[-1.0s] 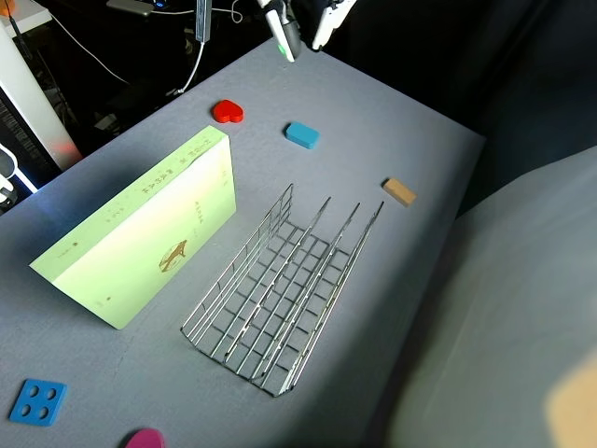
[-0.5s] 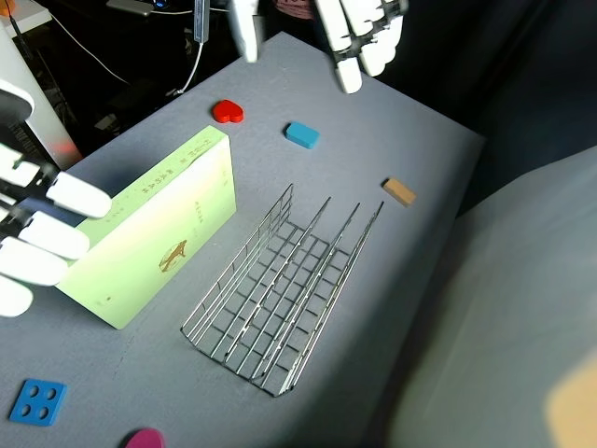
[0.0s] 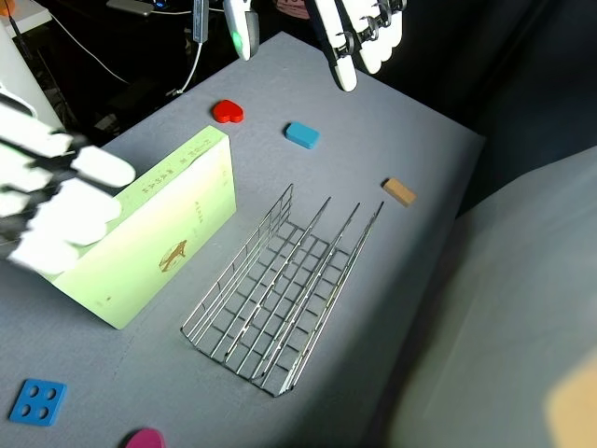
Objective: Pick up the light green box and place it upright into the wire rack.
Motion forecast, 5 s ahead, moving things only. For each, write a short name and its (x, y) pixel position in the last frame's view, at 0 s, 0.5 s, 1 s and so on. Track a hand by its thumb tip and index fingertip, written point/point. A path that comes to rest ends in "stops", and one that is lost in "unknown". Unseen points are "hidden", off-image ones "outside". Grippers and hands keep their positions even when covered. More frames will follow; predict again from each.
light green box: (145, 226) (145, 226) (145, 226) (145, 226) (145, 226) (143, 226) (137, 225) (132, 222) (136, 215) (169, 209) (210, 214)
left white robot hand: (35, 117)/(132, 175) (98, 154)/(207, 175) (113, 167)/(220, 184) (127, 180)/(231, 193) (132, 189)/(233, 200) (136, 192)/(224, 201) (146, 192)/(193, 198) (141, 183)/(190, 192) (141, 159)/(200, 171) (181, 149)/(244, 153) (213, 169)/(280, 160)
right white robot hand: (246, 59)/(349, 89) (250, 57)/(353, 88) (265, 61)/(363, 89) (279, 65)/(373, 91) (287, 66)/(380, 90) (293, 65)/(384, 88) stops

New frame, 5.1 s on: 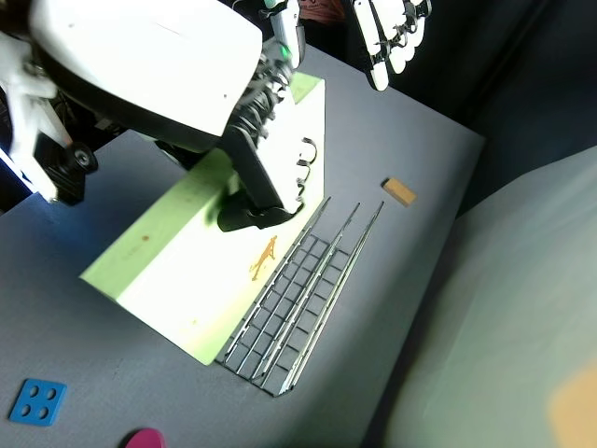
light green box: (219, 216) (228, 223) (229, 220) (242, 224) (242, 247) (247, 252) (246, 259) stops
left white robot hand: (219, 175)/(287, 162) (225, 181)/(291, 168) (226, 182)/(294, 168) (239, 193)/(300, 187) (244, 217)/(296, 216) (253, 217)/(301, 217) (251, 227)/(298, 227) (235, 221)/(323, 220) (207, 214)/(322, 201) (98, 256)/(209, 187) (19, 224)/(67, 197)
right white robot hand: (296, 66)/(382, 89) (295, 66)/(381, 89) (295, 66)/(381, 89) (294, 67)/(380, 90) (294, 67)/(381, 90) (295, 67)/(380, 90) (295, 67)/(381, 90) (294, 67)/(380, 90) (287, 68)/(374, 92) (268, 61)/(357, 89) (274, 51)/(312, 43)

